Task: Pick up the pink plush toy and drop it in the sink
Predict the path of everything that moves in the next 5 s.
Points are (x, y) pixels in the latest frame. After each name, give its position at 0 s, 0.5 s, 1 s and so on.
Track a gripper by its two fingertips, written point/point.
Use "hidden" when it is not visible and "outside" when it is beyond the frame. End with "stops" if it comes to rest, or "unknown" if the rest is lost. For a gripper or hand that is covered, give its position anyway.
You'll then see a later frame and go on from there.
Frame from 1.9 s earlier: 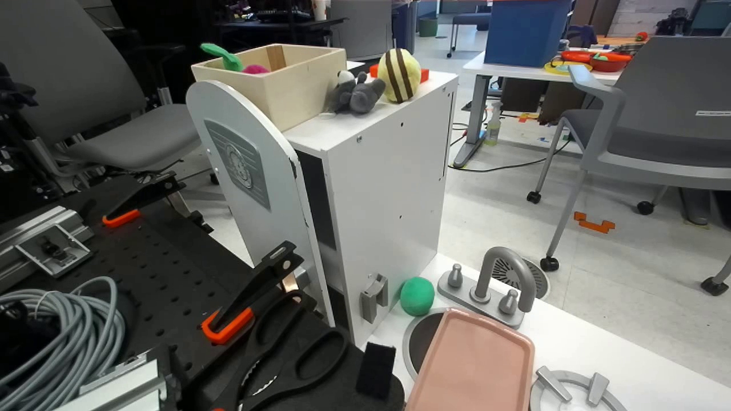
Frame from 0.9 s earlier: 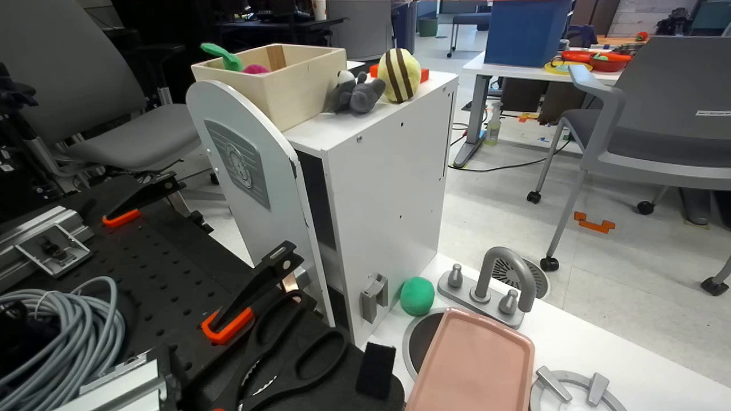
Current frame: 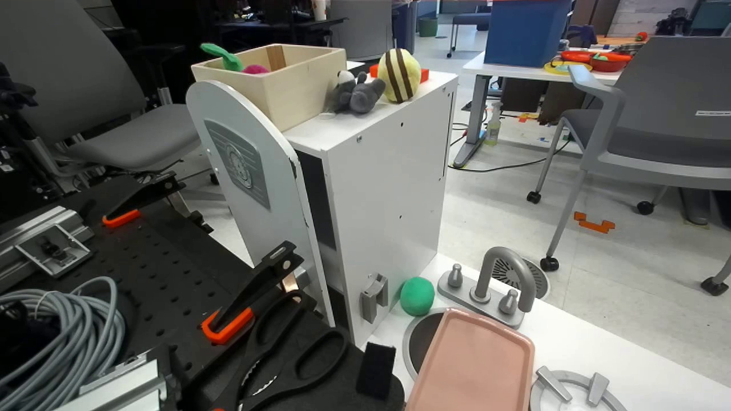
robot gripper: outside (278, 14)/(233, 5) (274, 46)/(230, 33) (273, 74)/(230, 59) (270, 74)/(228, 59) (260, 76)/(228, 62) (251, 80)/(234, 71) (246, 81)/(238, 76) (246, 79)/(238, 74) (252, 65)/(238, 57) (252, 38)/(220, 27)

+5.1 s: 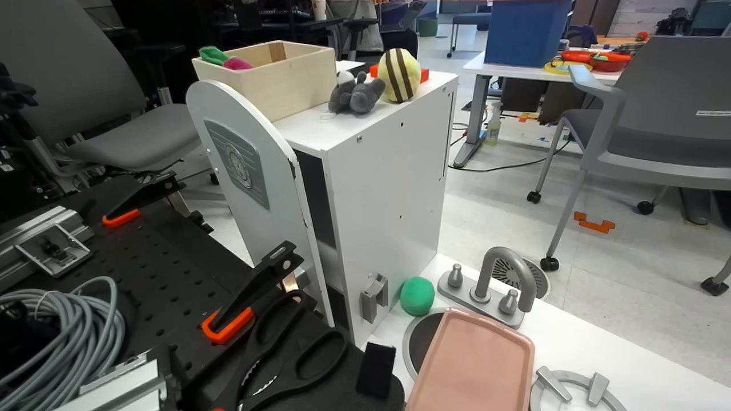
pink radish plush toy: (232, 69) (232, 69) (232, 69) (232, 69) (232, 69) (232, 69) (231, 69) (232, 69) (235, 67) (230, 53) (217, 27)
robot gripper: (251, 30)/(215, 18) (256, 31)/(218, 20) (260, 33)/(220, 21) (263, 42)/(223, 30) (265, 57)/(226, 43) (266, 67)/(227, 53) (266, 80)/(230, 67) (259, 82)/(238, 73) (252, 77)/(242, 71) (246, 59)/(237, 53) (234, 26)/(225, 20)

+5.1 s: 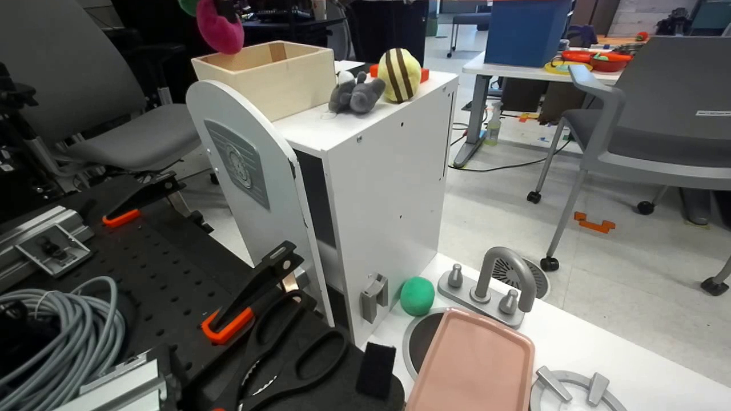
pink radish plush toy: (216, 24) (214, 16) (219, 7) (227, 1) hidden hidden hidden hidden hidden hidden hidden

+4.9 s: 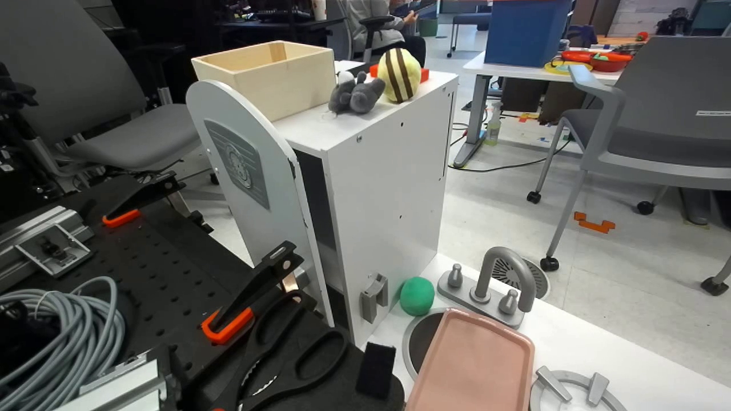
pink radish plush toy: hidden hidden hidden hidden hidden hidden hidden hidden (524, 2) (484, 7) (440, 159)

